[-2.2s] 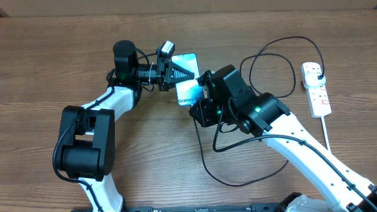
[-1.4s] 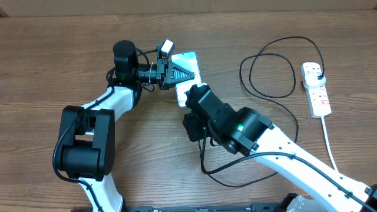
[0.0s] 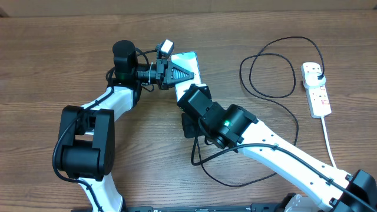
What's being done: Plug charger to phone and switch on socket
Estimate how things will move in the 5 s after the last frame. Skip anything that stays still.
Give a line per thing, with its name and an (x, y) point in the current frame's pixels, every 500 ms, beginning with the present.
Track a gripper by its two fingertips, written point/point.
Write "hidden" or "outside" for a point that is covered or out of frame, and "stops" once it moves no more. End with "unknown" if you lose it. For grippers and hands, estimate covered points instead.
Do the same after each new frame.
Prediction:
blue-screen Galaxy smartphone: (187, 78) (184, 76) (184, 74) (198, 81) (204, 91) (198, 98) (194, 102) stops
robot's left gripper: (194, 76)/(194, 76) (191, 74)/(191, 74) (190, 71)/(190, 71) (207, 74)/(207, 74) (208, 86)/(208, 86) (201, 101)/(201, 101) (197, 102)/(198, 101) (192, 101)/(199, 99) (186, 101)/(199, 98) (172, 97)/(194, 95) (121, 64)/(153, 62)
robot's right gripper: (192, 119)/(192, 119) (189, 116)/(189, 116) (182, 113)/(191, 111) (202, 100)/(224, 97) (260, 92)/(290, 94) (251, 88)/(280, 90) (245, 83)/(275, 87) (240, 76)/(273, 81) (227, 67)/(259, 72) (287, 77)/(301, 88) (340, 105)/(340, 105)

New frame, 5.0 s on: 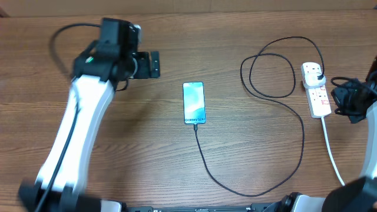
robot's left gripper: (125, 65)/(156, 64) (78, 80)/(120, 77) (69, 88)/(113, 84) (70, 99)/(114, 95) (70, 102)/(114, 98) (57, 117)/(103, 112) (30, 174)/(81, 171) (44, 203)/(91, 197) stops
robot's right gripper: (340, 103)/(340, 103) (333, 101)/(333, 101) (330, 93)/(330, 93) (323, 88)/(323, 88) (321, 89)/(321, 89) (314, 92)/(314, 92) (371, 65)/(371, 65) (329, 91)/(329, 91) (325, 87)/(325, 87) (321, 89)/(321, 89) (317, 92)/(317, 92)

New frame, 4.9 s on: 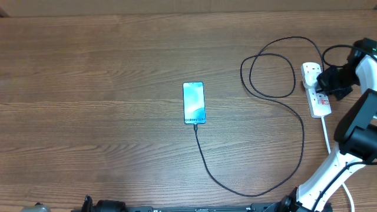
robot's left gripper: (43, 204)/(90, 197) (42, 205)/(90, 198) outside outside outside (37, 203)/(83, 194) (87, 125)/(122, 125) (103, 121)/(134, 122) (105, 124)/(135, 124) stops
robot's right gripper: (318, 91)/(318, 91) outside outside outside outside (373, 98)/(373, 98) (375, 120)/(375, 120) outside outside outside outside

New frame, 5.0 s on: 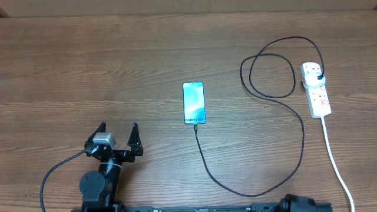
robot's right gripper: outside outside outside outside (327, 158)/outside (297, 112)/(328, 113) (287, 115)/(311, 120) (287, 115)/(311, 120) (289, 115)/(312, 120) (273, 118)/(304, 117) (273, 118)/(305, 117)

